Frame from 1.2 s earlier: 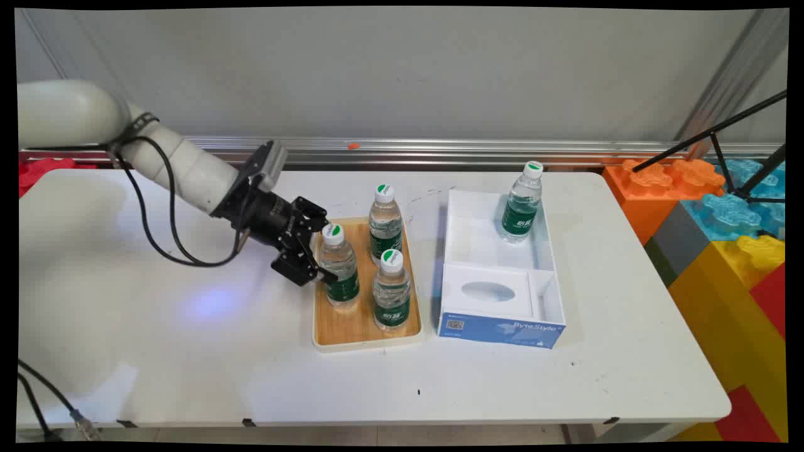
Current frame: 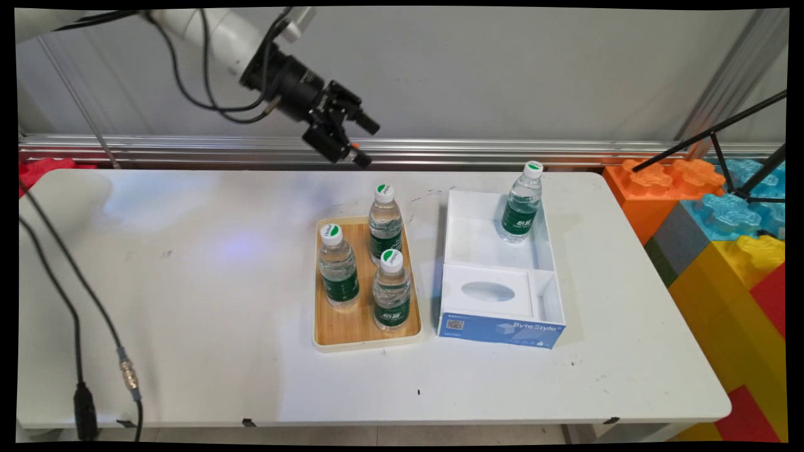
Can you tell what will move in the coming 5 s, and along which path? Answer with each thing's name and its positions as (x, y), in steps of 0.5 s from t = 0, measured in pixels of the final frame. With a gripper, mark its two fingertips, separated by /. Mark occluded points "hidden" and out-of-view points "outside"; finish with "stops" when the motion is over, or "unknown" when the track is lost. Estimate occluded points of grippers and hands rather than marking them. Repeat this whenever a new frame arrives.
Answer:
water bottle with green label: (523, 203) (523, 203) (523, 203) (523, 203) (523, 203) (525, 203) (526, 203) (526, 202) (527, 202) (527, 199) (519, 184)
black two-finger gripper: (367, 163)/(376, 129) (403, 166)/(413, 134) (440, 169)/(450, 139) (472, 196)/(479, 164) (497, 208)/(503, 177) (512, 212)/(518, 181) (521, 211)/(526, 180) (528, 209)/(533, 178) (534, 206)/(538, 180) (539, 200)/(540, 182) (531, 186)/(533, 168)

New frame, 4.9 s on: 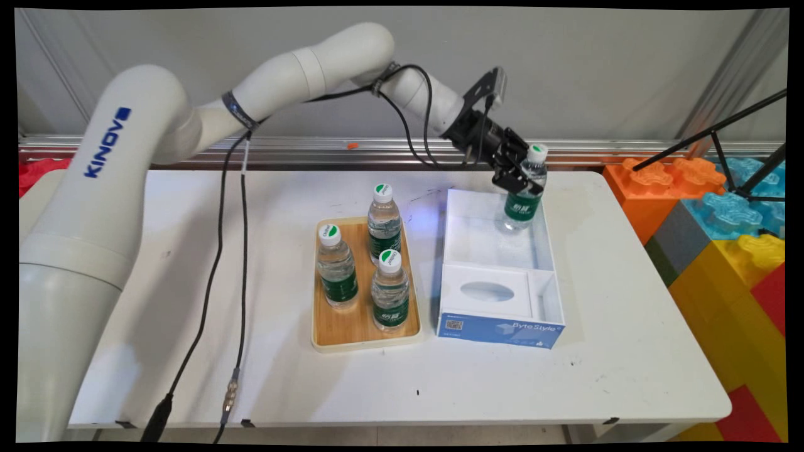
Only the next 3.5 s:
water bottle with green label: (525, 188) (477, 155) (429, 121) (380, 91) (322, 114) (316, 146) (325, 181) (336, 198)
black two-finger gripper: (538, 191)/(539, 173) (491, 154)/(491, 137) (443, 117)/(444, 101) (395, 84)/(395, 68) (335, 107)/(335, 91) (327, 142)/(329, 124) (335, 177)/(337, 160) (345, 195)/(348, 177)

